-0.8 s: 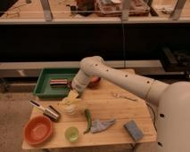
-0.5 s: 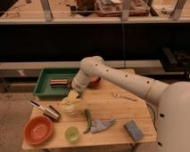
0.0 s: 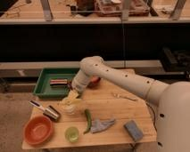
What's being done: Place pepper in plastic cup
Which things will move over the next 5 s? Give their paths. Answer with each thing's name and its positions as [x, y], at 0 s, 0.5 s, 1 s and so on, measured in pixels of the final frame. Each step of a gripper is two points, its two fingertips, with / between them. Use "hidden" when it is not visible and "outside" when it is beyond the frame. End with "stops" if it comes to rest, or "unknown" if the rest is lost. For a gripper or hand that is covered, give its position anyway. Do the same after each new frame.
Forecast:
robot's right gripper: [74, 88]/[68, 103] [74, 88]/[68, 103] [74, 88]/[68, 103] [77, 88]/[68, 104] [93, 95]/[73, 108] [96, 96]/[77, 108] [83, 101]/[67, 115] [85, 102]/[70, 116] [89, 103]/[73, 116] [89, 108]/[73, 121] [88, 112]/[77, 120]

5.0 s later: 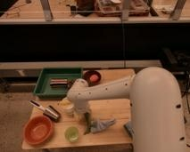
green pepper: [88, 122] [86, 123] [87, 118] [87, 117] [79, 118] [73, 120] [72, 121] [71, 122] [71, 123] [71, 124] [71, 125]
robot's right gripper: [88, 112]/[77, 120] [83, 114]/[81, 115] [83, 109]/[82, 110] [84, 106]/[82, 106] [72, 110]/[71, 111] [69, 112]/[69, 114] [69, 111]/[69, 113] [70, 114]/[70, 115] [70, 115]/[70, 116] [69, 115]/[68, 120] [70, 110]/[68, 129]

